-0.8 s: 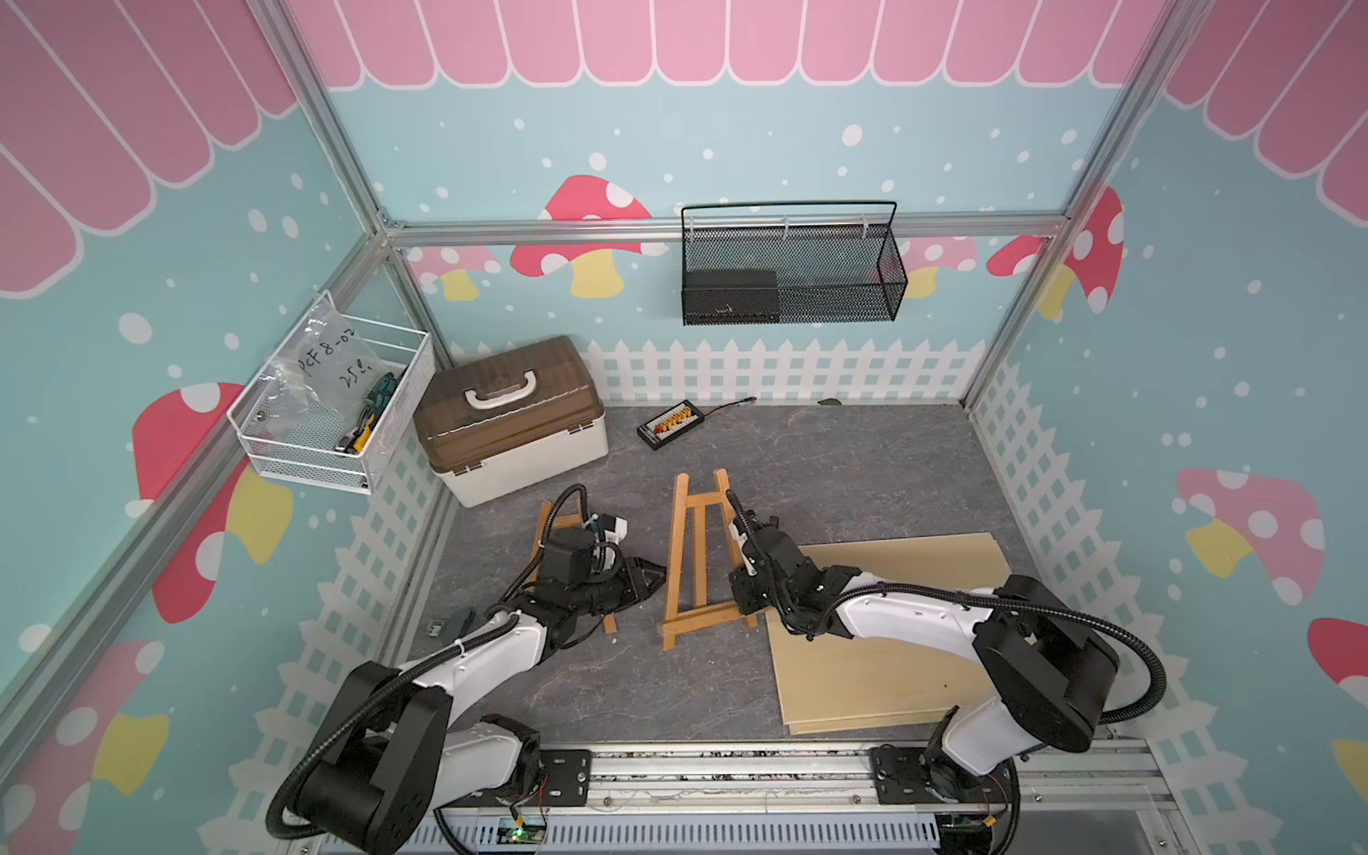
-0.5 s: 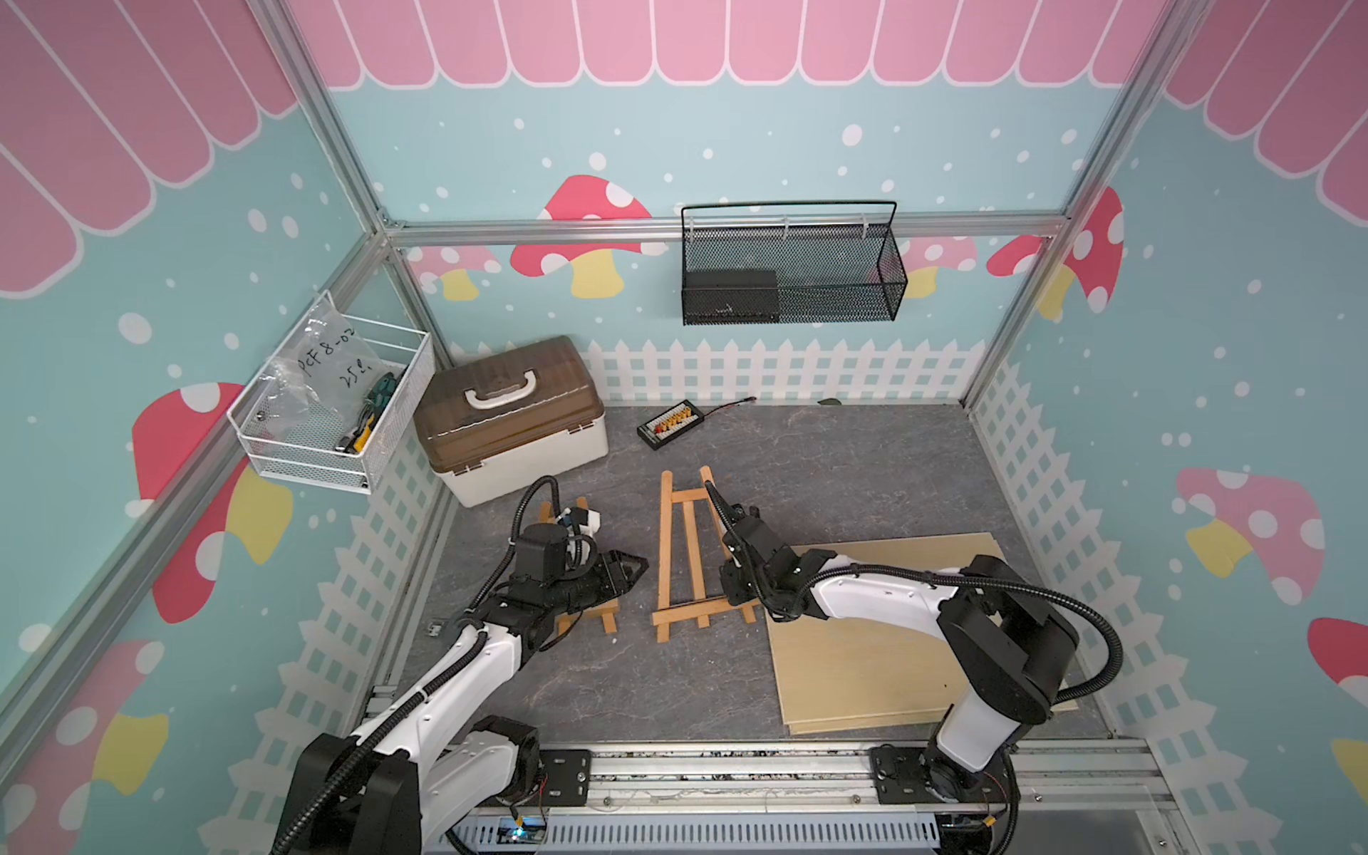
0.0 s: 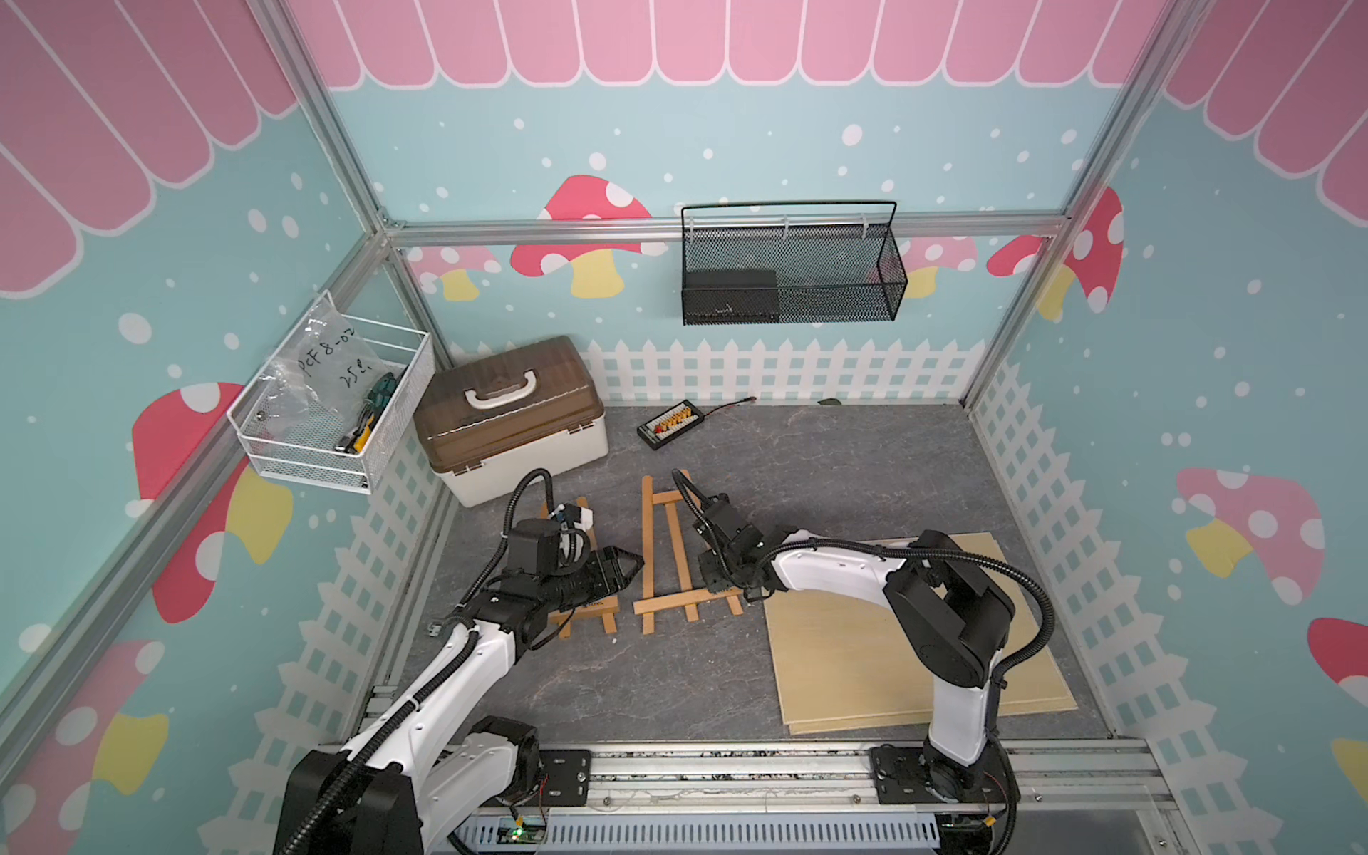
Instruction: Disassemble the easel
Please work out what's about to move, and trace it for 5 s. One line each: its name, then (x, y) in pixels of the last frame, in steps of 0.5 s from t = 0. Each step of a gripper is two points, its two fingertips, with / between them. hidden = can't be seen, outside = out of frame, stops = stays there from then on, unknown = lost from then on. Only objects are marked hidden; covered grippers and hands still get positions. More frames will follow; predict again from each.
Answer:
robot's left gripper: (619, 571)/(642, 561) (618, 567)/(642, 557) (619, 565)/(644, 555) (607, 546)/(638, 534) (569, 525)/(607, 514) (535, 510)/(576, 502) (524, 516)/(568, 510) (525, 509)/(569, 503) stops
robot's right gripper: (711, 568)/(722, 564) (709, 568)/(721, 564) (708, 572)/(722, 567) (712, 527)/(744, 519) (793, 487)/(847, 478) (903, 487)/(965, 490) (942, 515)/(1003, 529) stops

